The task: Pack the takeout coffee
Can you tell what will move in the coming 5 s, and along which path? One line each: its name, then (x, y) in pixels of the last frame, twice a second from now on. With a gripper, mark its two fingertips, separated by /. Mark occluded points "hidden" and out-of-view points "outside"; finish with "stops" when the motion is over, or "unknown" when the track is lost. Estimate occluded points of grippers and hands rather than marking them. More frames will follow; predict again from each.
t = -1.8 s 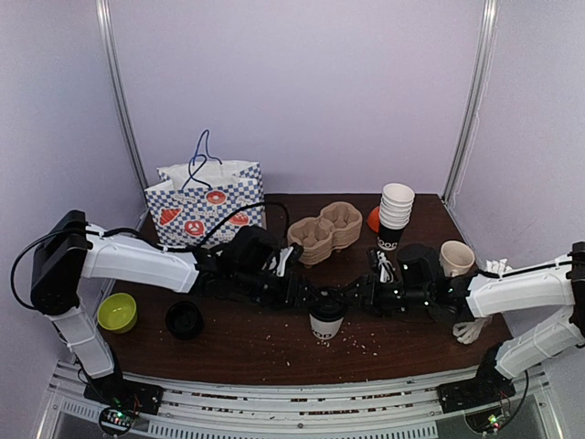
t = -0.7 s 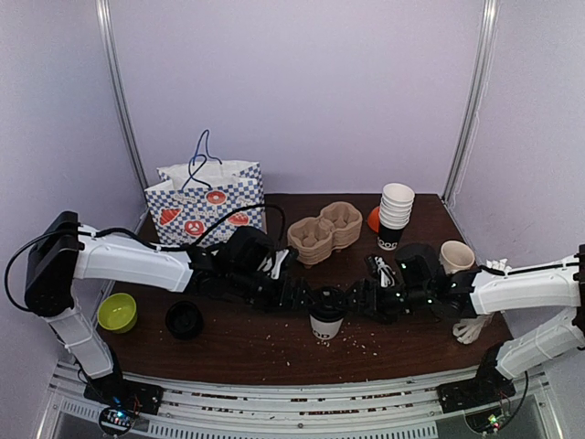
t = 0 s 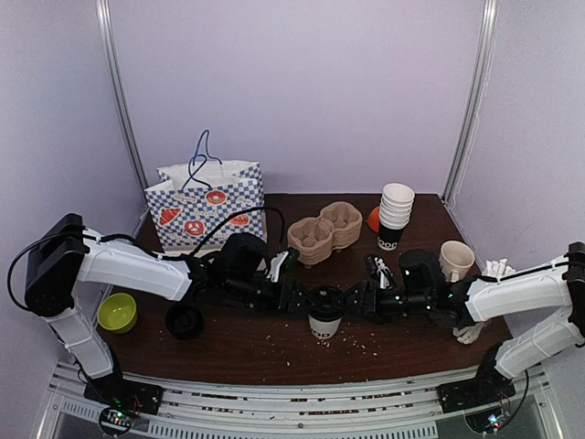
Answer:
robot's left gripper: (302, 309)/(317, 308) (294, 305)/(321, 305) (287, 300)/(310, 296) (291, 302)/(310, 298) (287, 303)/(312, 299) (296, 307)/(316, 305) (300, 309)/(315, 307) (296, 308)/(318, 306) (285, 304)/(307, 301) (284, 310)/(307, 308) (285, 311)/(308, 308)
robot's right gripper: (334, 304)/(346, 311) (332, 296)/(350, 307) (331, 289)/(346, 300) (330, 297)/(344, 306) (331, 298)/(347, 310) (332, 302)/(347, 312) (333, 303)/(345, 312) (334, 297)/(351, 308) (348, 286)/(364, 295) (349, 301)/(365, 310) (347, 298)/(363, 307)

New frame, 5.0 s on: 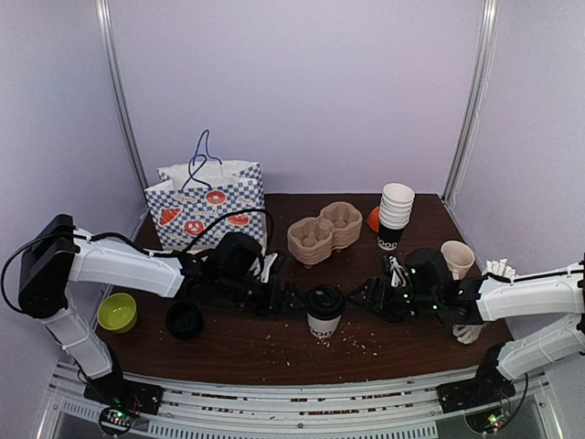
white coffee cup with black lid: (324, 311) (326, 310) (327, 309) (329, 309) (330, 308) (331, 307) (332, 307) (337, 308) (337, 308) (336, 308) (344, 302)
robot's left gripper: (285, 311)/(308, 308) (288, 310)/(310, 307) (293, 312)/(312, 309) (300, 316)/(315, 313) (298, 313)/(317, 310) (288, 307)/(315, 307) (258, 276)/(287, 278) (235, 285)/(265, 288) (234, 288)/(264, 291) (237, 291)/(268, 294) (238, 292)/(268, 295)
robot's right gripper: (347, 298)/(363, 307) (346, 298)/(361, 307) (346, 297)/(360, 305) (346, 295)/(359, 303) (349, 294)/(366, 304) (347, 276)/(369, 286) (319, 282)/(351, 276) (312, 298)/(345, 280) (317, 294)/(351, 275) (322, 308)/(355, 288) (322, 314)/(353, 295)

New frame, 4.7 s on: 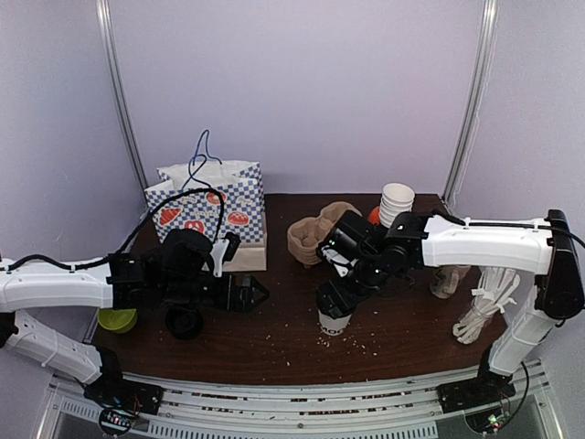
white coffee cup with black lid: (335, 308) (348, 298) (361, 289) (373, 282) (383, 280) (393, 278) stops
robot's left gripper: (237, 291)/(268, 294) (238, 292)/(268, 295) (238, 294)/(269, 297) (239, 297)/(270, 300) (240, 298)/(271, 301) (243, 297)/(274, 301) (244, 296)/(274, 299) (244, 295)/(274, 298) (243, 294)/(273, 297) (222, 277)/(255, 278) (188, 249)/(216, 240)
robot's right gripper: (322, 310)/(354, 290) (322, 313)/(352, 295) (332, 303)/(362, 287) (374, 279)/(404, 271) (382, 275)/(415, 268) (391, 259)/(424, 254) (394, 259)/(410, 257) (392, 263)/(406, 261) (387, 259)/(414, 257) (368, 220)/(396, 221) (318, 235)/(339, 232)

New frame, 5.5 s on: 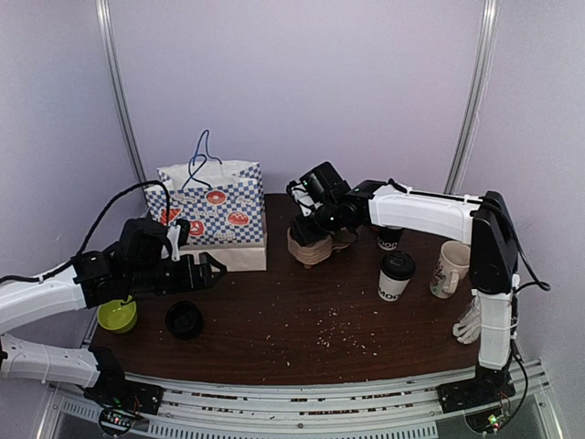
single brown pulp cup carrier: (324, 228) (324, 229) (324, 230) (324, 230) (325, 230) (328, 233) (327, 248) (327, 255) stops
stack of brown pulp cup carriers: (324, 235) (324, 235) (324, 235) (324, 235) (325, 236) (328, 241) (327, 256) (327, 263) stops
robot's left gripper: (198, 276)/(225, 270) (197, 281)/(224, 276) (199, 281)/(226, 275) (202, 280)/(228, 275) (202, 281)/(229, 276) (205, 284)/(232, 278) (217, 289)/(242, 284) (221, 293)/(246, 289) (222, 294)/(247, 289) (227, 297)/(252, 293) (260, 290)/(286, 286)
robot's right gripper: (294, 234)/(310, 227) (296, 244)/(305, 240) (298, 244)/(304, 242) (296, 243)/(308, 239) (302, 241)/(303, 241) (311, 245)/(311, 245) (310, 279)/(312, 278) (310, 286)/(321, 279) (309, 285)/(318, 280) (313, 285)/(315, 284) (313, 282)/(314, 282)

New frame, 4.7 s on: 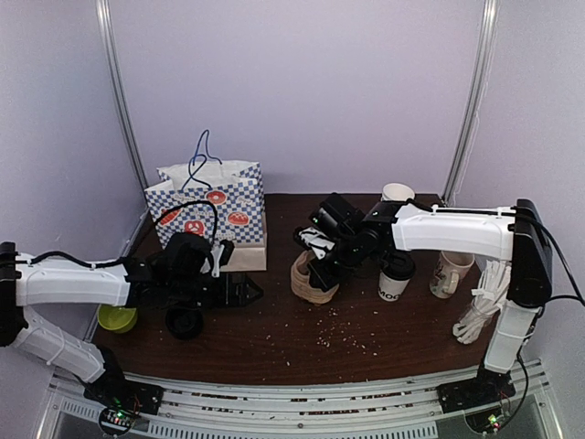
robot's left gripper: (237, 298)/(262, 295) (272, 292)/(297, 287) (280, 291)/(304, 284) (281, 295)/(306, 287) (283, 294)/(307, 286) (284, 295)/(307, 288) (284, 295)/(307, 288) (285, 294)/(308, 287) (284, 294)/(307, 287) (281, 300)/(305, 293) (287, 293)/(307, 282)

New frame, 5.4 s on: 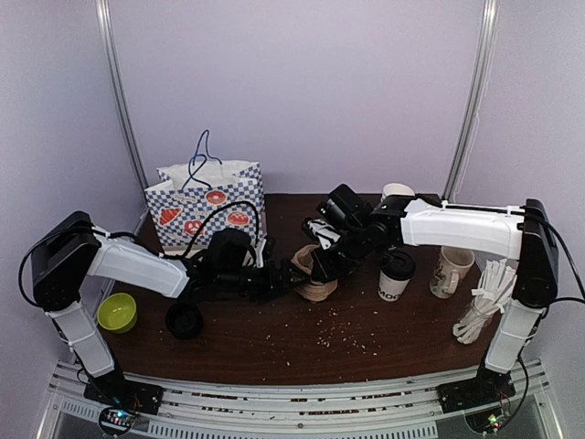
single brown pulp cup carrier: (327, 254) (327, 254) (328, 252) (330, 250) (334, 240) (337, 215) (351, 194) (356, 211) (329, 281) (313, 309) (303, 314)
stack of brown pulp cup carriers: (327, 264) (327, 264) (327, 265) (327, 265) (328, 265) (329, 264) (339, 254) (337, 255) (339, 247) stops
robot's left gripper: (289, 291)/(309, 279) (288, 288)/(307, 276) (288, 289)/(307, 278) (286, 292)/(305, 281) (284, 294)/(304, 284) (282, 293)/(303, 284) (298, 276)/(319, 267) (290, 265)/(316, 256) (208, 273)/(234, 261) (185, 285)/(213, 272) (183, 288)/(211, 276)
robot's right gripper: (314, 277)/(314, 277) (313, 277)/(313, 277) (314, 277)/(314, 277) (316, 268)/(316, 268) (321, 255)/(321, 255) (326, 229)/(326, 229) (342, 207)/(342, 207) (351, 221)/(351, 221) (322, 309)/(322, 309) (295, 345)/(295, 345) (279, 348)/(299, 336)

